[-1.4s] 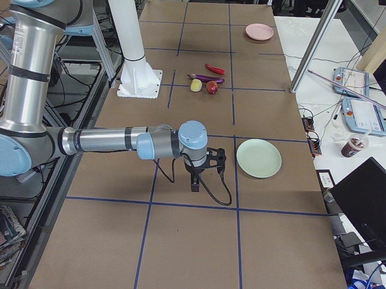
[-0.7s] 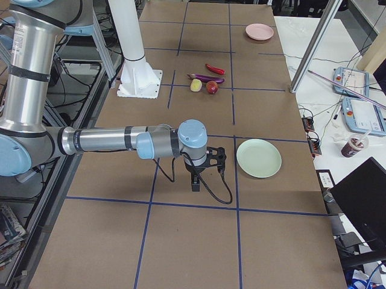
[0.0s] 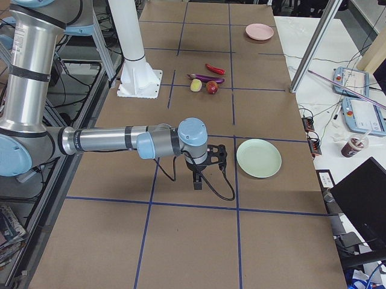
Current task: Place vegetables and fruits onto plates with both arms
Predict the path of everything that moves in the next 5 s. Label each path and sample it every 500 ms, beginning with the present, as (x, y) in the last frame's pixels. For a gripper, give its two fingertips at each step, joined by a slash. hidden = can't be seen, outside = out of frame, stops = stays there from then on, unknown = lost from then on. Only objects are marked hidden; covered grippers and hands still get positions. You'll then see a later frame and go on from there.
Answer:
yellow-pink peach: (196, 85) (196, 85) (196, 85) hidden hidden hidden (196, 85) (196, 85) (197, 85) (199, 88) (206, 96)
left gripper: (198, 189)/(198, 182) (200, 186)/(199, 179) (201, 183)/(201, 176) (206, 157)/(207, 149) (213, 119)/(214, 112) (207, 100)/(209, 92) (195, 89)/(199, 82) (194, 88)/(198, 82) (194, 87)/(199, 82) (196, 90)/(202, 85) (203, 99)/(208, 93)

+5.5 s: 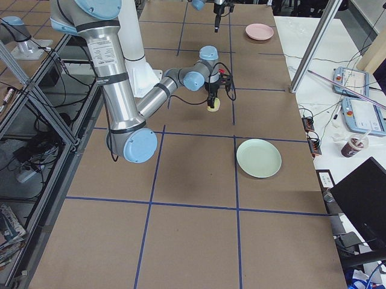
yellow-pink peach: (213, 105) (230, 127) (246, 148) (260, 168) (262, 168) (264, 168) stops
red pomegranate: hidden hidden hidden (212, 87) (212, 87) (212, 87) (212, 87) (212, 87) (216, 87) (225, 87) (234, 91)
purple eggplant: hidden hidden hidden (207, 78) (214, 72) (221, 67) (230, 55) (243, 37) (251, 28) (255, 29) (258, 30)
left gripper: (211, 108)/(214, 101) (229, 124)/(231, 116) (247, 140)/(247, 131) (260, 152)/(260, 142) (240, 128)/(241, 119) (220, 105)/(222, 97) (209, 93)/(213, 86) (207, 91)/(214, 86) (210, 90)/(219, 85) (219, 89)/(227, 84) (229, 92)/(236, 88)
right gripper: (216, 33)/(217, 28) (211, 47)/(212, 43) (205, 62)/(207, 57) (201, 74)/(204, 70) (207, 71)/(209, 67) (212, 67)/(214, 63) (223, 56)/(223, 53) (237, 39)/(237, 36) (247, 29)/(247, 26) (253, 27)/(252, 23) (257, 27)/(256, 23)

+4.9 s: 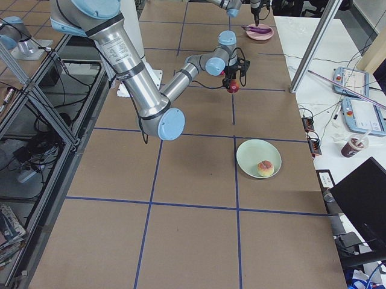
red pomegranate: (232, 87) (244, 113) (255, 140) (257, 161) (251, 165) stops
red chili pepper: (215, 69) (215, 69) (215, 69) (215, 69) (215, 69) (215, 69) (222, 60) (231, 48) (240, 41) (248, 35) (256, 29)
left gripper: (227, 88)/(235, 84) (240, 115)/(245, 109) (253, 142)/(255, 135) (259, 162)/(259, 153) (254, 157)/(254, 148) (250, 140)/(250, 131) (244, 132)/(245, 124) (238, 127)/(239, 120) (235, 126)/(235, 119) (232, 126)/(233, 119) (228, 126)/(230, 119)
right gripper: (258, 26)/(257, 22) (252, 36)/(250, 32) (246, 47)/(244, 42) (234, 60)/(233, 55) (222, 69)/(223, 65) (217, 72)/(220, 67) (224, 62)/(226, 58) (233, 50)/(234, 46) (243, 40)/(243, 37) (252, 32)/(252, 28) (261, 23)/(261, 19)

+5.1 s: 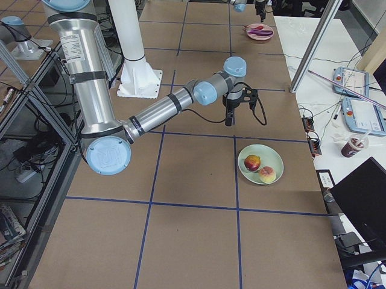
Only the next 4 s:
left gripper: (228, 126)/(229, 119) (228, 140)/(229, 133) (229, 155)/(230, 147) (229, 168)/(230, 160) (226, 171)/(228, 164) (210, 180)/(212, 172) (197, 187)/(198, 180) (196, 191)/(197, 183) (195, 193)/(197, 185)

